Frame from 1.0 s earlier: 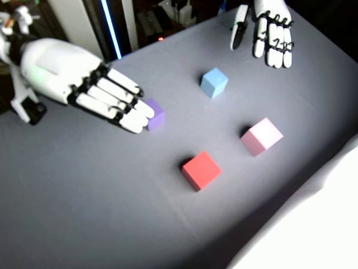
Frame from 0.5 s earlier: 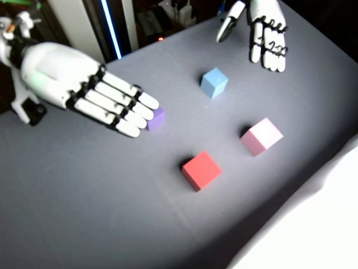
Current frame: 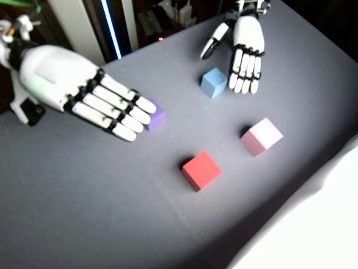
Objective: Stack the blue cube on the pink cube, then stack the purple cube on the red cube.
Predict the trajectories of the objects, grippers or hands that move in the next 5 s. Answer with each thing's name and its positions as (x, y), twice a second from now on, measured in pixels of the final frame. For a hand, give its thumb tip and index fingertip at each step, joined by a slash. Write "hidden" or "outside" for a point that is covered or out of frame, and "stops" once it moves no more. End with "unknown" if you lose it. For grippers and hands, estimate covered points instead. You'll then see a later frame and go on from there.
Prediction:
light blue cube: (214, 83) (214, 83) (213, 81) (222, 75) (248, 68) (266, 91) (283, 110) (284, 121) (277, 123) (273, 124) (270, 124)
left robot hand: (102, 87)/(155, 110) (102, 88)/(154, 112) (102, 88)/(155, 112) (101, 89)/(153, 113) (101, 90)/(153, 114) (101, 91)/(153, 116) (102, 92)/(154, 117) (103, 93)/(154, 117) (103, 94)/(154, 118) (103, 94)/(154, 118) (107, 96)/(157, 118)
right robot hand: (202, 58)/(232, 87) (204, 66)/(230, 96) (207, 69)/(220, 91) (219, 62)/(228, 81) (242, 54)/(258, 71) (258, 76)/(277, 96) (272, 96)/(295, 117) (274, 107)/(296, 129) (267, 110)/(294, 134) (260, 108)/(304, 137) (255, 98)/(307, 126)

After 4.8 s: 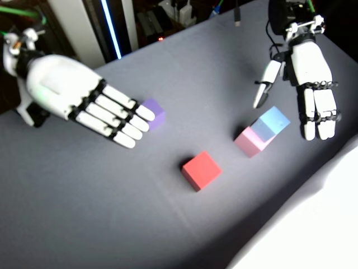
purple cube: (152, 114) hidden hidden hidden hidden hidden hidden hidden (212, 164) stops
left robot hand: (103, 95)/(154, 118) (112, 99)/(162, 118) (121, 103)/(170, 117) (131, 107)/(177, 118) (143, 108)/(178, 120) (159, 117)/(188, 132) (182, 139)/(213, 158) (197, 153)/(228, 173) (195, 153)/(238, 182) (192, 143)/(251, 174) (181, 132)/(247, 166)
right robot hand: (256, 107)/(309, 139) (255, 85)/(303, 105) (254, 64)/(296, 72) (253, 46)/(290, 45) (253, 45)/(291, 46) (251, 46)/(288, 48) (246, 50)/(281, 54) (245, 52)/(277, 58) stops

